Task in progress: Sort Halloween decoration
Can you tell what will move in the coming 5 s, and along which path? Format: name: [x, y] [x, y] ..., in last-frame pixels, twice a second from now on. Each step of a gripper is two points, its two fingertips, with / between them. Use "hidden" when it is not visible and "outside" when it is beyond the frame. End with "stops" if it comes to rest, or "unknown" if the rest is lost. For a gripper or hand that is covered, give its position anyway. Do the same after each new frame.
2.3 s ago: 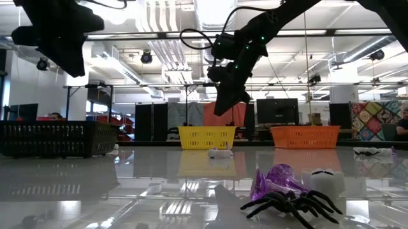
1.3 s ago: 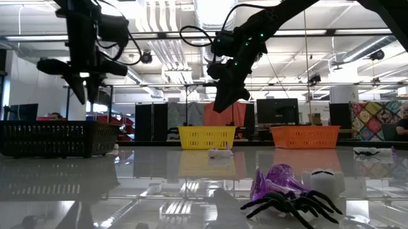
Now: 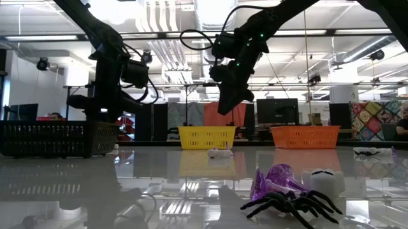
robot's left gripper: [99, 138]/[104, 139] [99, 138]/[104, 139] [100, 138]/[105, 139] [95, 148]/[101, 149] [97, 147]/[97, 147] [98, 126]/[98, 126] [84, 100]/[84, 100] [61, 111]/[61, 111] [63, 112]/[62, 110] [61, 112]/[59, 109] [56, 111]/[53, 108]
robot's right gripper: [220, 112]/[223, 114] [221, 113]/[224, 114] [222, 113]/[225, 115] [224, 114]/[227, 116] [224, 114]/[227, 116] [224, 114]/[227, 116] [227, 115]/[229, 117] [240, 118]/[243, 120] [250, 117]/[254, 118] [250, 106]/[254, 108] [269, 96]/[274, 99]

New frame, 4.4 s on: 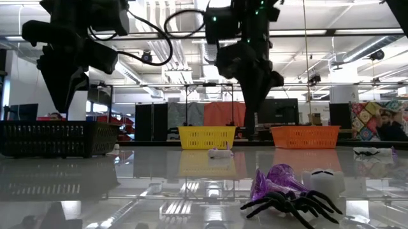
white plastic vampire teeth: hidden hidden hidden hidden hidden hidden hidden hidden [363, 105] [307, 105] [306, 116]
robot's left gripper: [61, 112]/[59, 109] [58, 111]/[55, 109] [46, 108]/[41, 105] [48, 107]/[43, 104] [48, 107]/[44, 104] [48, 107]/[43, 104] [48, 107]/[43, 104] [57, 109]/[53, 106] [61, 109]/[57, 107] [57, 109]/[55, 107] [57, 109]/[55, 107]
robot's right gripper: [251, 108]/[255, 110] [259, 98]/[264, 101] [350, 98]/[354, 100] outside outside outside outside outside [335, 105]/[336, 105] [297, 105]/[298, 105] [303, 115]/[303, 115]

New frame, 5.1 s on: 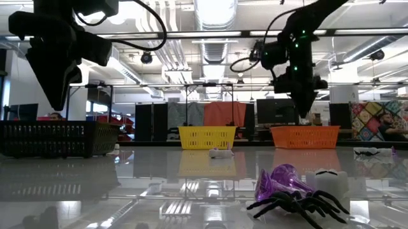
robot's left gripper: [58, 109]/[57, 107] [70, 111]/[70, 110] [68, 111]/[69, 109] [68, 111]/[68, 109] [68, 111]/[69, 110] [105, 93]/[104, 88] [108, 82]/[105, 73] [149, 73]/[134, 58] [188, 87]/[166, 74] [240, 81]/[216, 64] [293, 137]/[273, 131]
robot's right gripper: [305, 118]/[305, 118] [304, 129]/[304, 129] [305, 128]/[305, 127] [299, 125]/[301, 124] [314, 113]/[318, 111] [302, 78]/[308, 79] [303, 57]/[310, 60] [307, 50]/[316, 54] [302, 54]/[310, 56] stops

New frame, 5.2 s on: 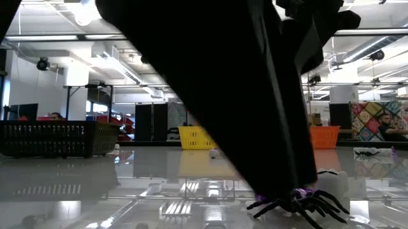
black toy spider: [298, 206] [288, 188] [254, 163] [219, 138] [185, 114] [191, 103] [193, 103] [198, 106] hidden hidden hidden
purple translucent cone: [273, 187] hidden hidden hidden [252, 181] stops
robot's left gripper: [300, 174]/[279, 178] [277, 209]/[266, 227] [287, 171]/[287, 171] [218, 106]/[218, 106] [183, 105]/[183, 105] [189, 102]/[189, 102] [192, 101]/[192, 101] [198, 105]/[198, 105] [204, 106]/[204, 106] [199, 108]/[199, 108] [158, 118]/[158, 117]
robot's right gripper: [304, 52]/[312, 55] [304, 52]/[312, 54] [304, 52]/[312, 54] [305, 51]/[313, 54] [321, 52]/[329, 53] [319, 52]/[326, 52] [313, 52]/[320, 51] [312, 55]/[318, 54] [310, 56]/[316, 55] [306, 56]/[312, 55] [305, 55]/[311, 54]

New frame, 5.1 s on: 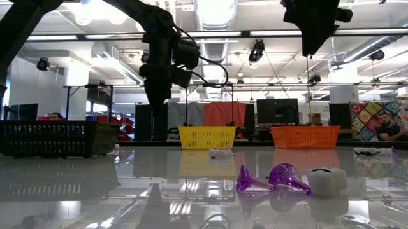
white plastic vampire teeth: [113, 150] [113, 150] [113, 150] [113, 150] [111, 151] [114, 143] [145, 117] [184, 91] [202, 72] [214, 50] [219, 34]
robot's left gripper: [156, 118]/[155, 117] [134, 115]/[133, 114] [117, 126]/[116, 126] [112, 137]/[112, 136] [110, 151]/[109, 150] [110, 144]/[110, 144] [152, 117]/[152, 117] [185, 87]/[185, 87] [201, 70]/[201, 70] [213, 50]/[213, 50] [218, 33]/[218, 33]
robot's right gripper: [305, 55]/[310, 54] [310, 64]/[315, 62] [305, 64]/[311, 63] [303, 64]/[309, 63] [303, 64]/[309, 63] [303, 64]/[309, 63] [303, 64]/[308, 63] [302, 65]/[309, 64] [301, 67]/[309, 67] [299, 67]/[308, 66] [241, 37]/[246, 41]

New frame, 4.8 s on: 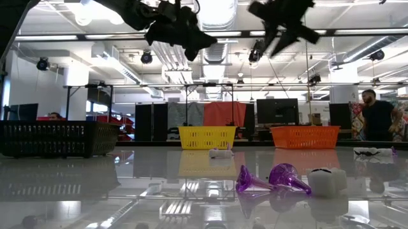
white plastic vampire teeth: [218, 41] [221, 23] [222, 8] [222, 6] [222, 6] [221, 5] [221, 5] [233, 17] [264, 48] [292, 78] [302, 94]
robot's left gripper: [216, 41]/[216, 41] [219, 23]/[219, 23] [217, 5]/[217, 5] [216, 3]/[216, 2] [216, 2]/[216, 2] [216, 3]/[216, 3] [217, 4]/[216, 3] [218, 8]/outside [206, 28]/[203, 20] [197, 45]/[194, 38] [178, 78]/[177, 73]
robot's right gripper: [257, 51]/[263, 54] [224, 13]/[227, 19] [218, 4]/[223, 11] [215, 6]/[221, 16] [211, 9]/[215, 17] [211, 11]/[214, 16] [213, 13]/[213, 14] [216, 19]/[216, 19] [253, 47]/[253, 47] [292, 79]/[293, 79] [310, 103]/[311, 103]

